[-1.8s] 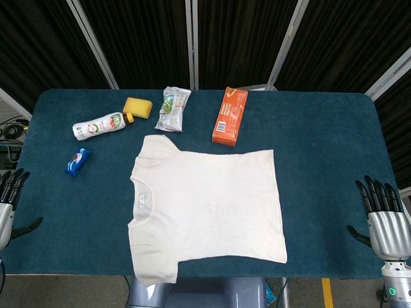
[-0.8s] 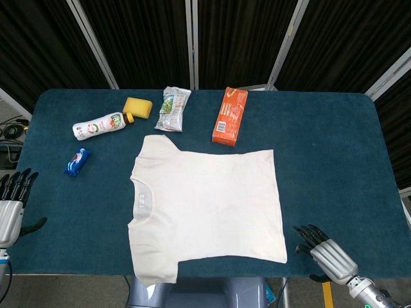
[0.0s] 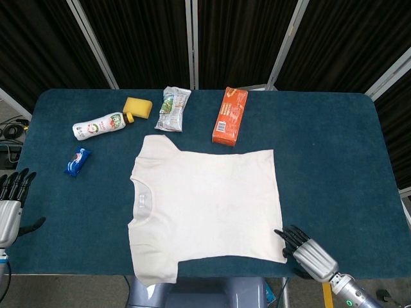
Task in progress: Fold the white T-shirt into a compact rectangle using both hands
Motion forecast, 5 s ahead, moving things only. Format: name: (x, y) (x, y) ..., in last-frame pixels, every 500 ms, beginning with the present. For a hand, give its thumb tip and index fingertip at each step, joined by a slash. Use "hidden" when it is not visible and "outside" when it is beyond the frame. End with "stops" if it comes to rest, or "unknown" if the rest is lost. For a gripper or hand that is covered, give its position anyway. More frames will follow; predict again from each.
left robot hand: (45, 218)/(36, 173) (42, 217)/(32, 171) (43, 217)/(33, 171) (44, 217)/(33, 172) (58, 225)/(57, 193) (101, 253)/(108, 236) (123, 261)/(133, 252) (126, 259)/(134, 253) (130, 257)/(137, 252) (133, 255)/(139, 252) (135, 255)/(139, 253)
right robot hand: (295, 270)/(285, 256) (285, 265)/(277, 255) (284, 262)/(276, 254) (282, 260)/(277, 255) (281, 258)/(276, 254) (282, 255)/(277, 252) (283, 253)/(279, 249) stops

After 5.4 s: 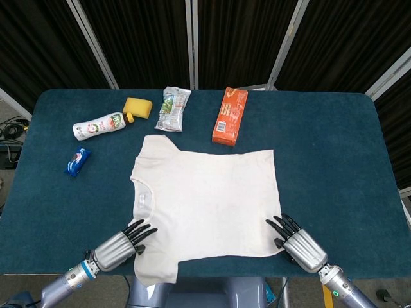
white T-shirt: (200, 207) (200, 207) (200, 207) (199, 213) (197, 226) (195, 232) (195, 226) (194, 215) (195, 210) (196, 206) (196, 204)
left robot hand: (137, 254)/(140, 253) (137, 255)/(139, 255) (132, 257)/(135, 258) (122, 269)/(124, 271) (115, 287)/(117, 289) (112, 285)/(115, 287) (115, 259)/(118, 260) (120, 225)/(123, 225) (125, 206)/(128, 207) (128, 191)/(131, 192) (130, 183)/(133, 183)
right robot hand: (283, 251)/(279, 248) (283, 252)/(279, 248) (280, 256)/(276, 253) (281, 269)/(277, 267) (280, 288)/(277, 286) (279, 290)/(276, 287) (278, 266)/(275, 263) (277, 232)/(275, 228) (275, 214)/(272, 210) (276, 203)/(273, 199) (275, 194)/(273, 190)

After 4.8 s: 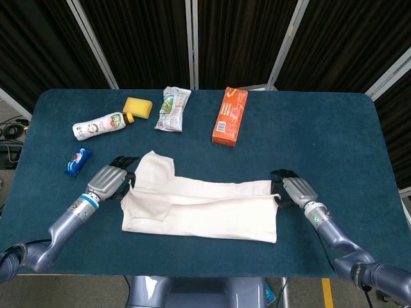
left robot hand: (130, 185)/(133, 187) (131, 179)/(134, 180) (134, 177)/(137, 178) (135, 175)/(138, 177) (135, 175)/(138, 176) (127, 185)/(134, 154) (116, 194)/(126, 172) (124, 212)/(135, 196) (131, 211)/(141, 198) (138, 210)/(147, 198) (140, 204)/(145, 201)
right robot hand: (275, 198)/(273, 194) (275, 190)/(273, 185) (276, 186)/(274, 182) (277, 188)/(272, 177) (276, 196)/(271, 160) (281, 202)/(276, 161) (302, 217)/(296, 172) (315, 232)/(314, 188) (317, 234)/(316, 191) stops

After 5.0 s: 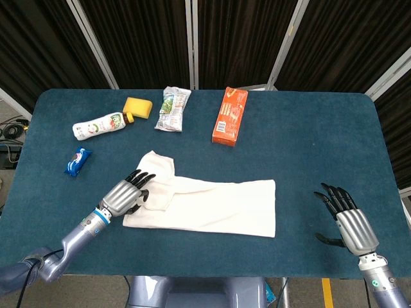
left robot hand: (141, 203)/(145, 201) (143, 199)/(146, 198) (148, 172)/(151, 170) (146, 158)/(149, 154) (148, 155)/(151, 149) (149, 159)/(154, 141) (150, 162)/(154, 147) (150, 162)/(154, 150) (147, 164)/(150, 153) (145, 167)/(148, 156) (146, 183)/(150, 169)
right robot hand: (315, 234)/(314, 193) (315, 234)/(313, 193) (318, 232)/(316, 192) (322, 229)/(320, 190) (324, 228)/(323, 189) stops

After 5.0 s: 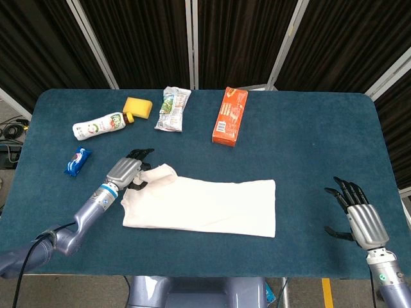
left robot hand: (146, 183)/(150, 169) (147, 193)/(150, 182) (146, 200)/(154, 185) (141, 202)/(155, 177) (131, 195)/(141, 159) (101, 193)/(103, 149) (77, 199)/(73, 153) (74, 198)/(69, 153) (76, 198)/(71, 153) stops
right robot hand: (324, 227)/(324, 189) (324, 227)/(325, 189) (325, 227)/(325, 189) (326, 227)/(326, 189) (326, 228)/(327, 189) (320, 230)/(315, 193) (308, 228)/(291, 197) (288, 218)/(267, 194) (275, 213)/(254, 190) (271, 212)/(245, 193) (265, 208)/(241, 188)

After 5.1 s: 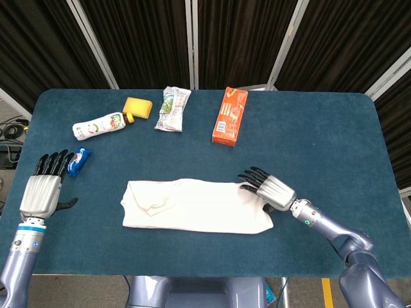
white T-shirt: (198, 206) (198, 206) (202, 206) (224, 206) (249, 207) (244, 208) (229, 208) (223, 208) (220, 207) stops
right robot hand: (264, 207)/(240, 187) (263, 206)/(249, 195) (269, 205)/(262, 200) (294, 206)/(287, 200) (317, 209)/(310, 202) (294, 206)/(288, 199) (254, 198)/(248, 192) (229, 197)/(222, 191) (216, 203)/(206, 196) (209, 202)/(188, 188) (208, 201)/(174, 178)

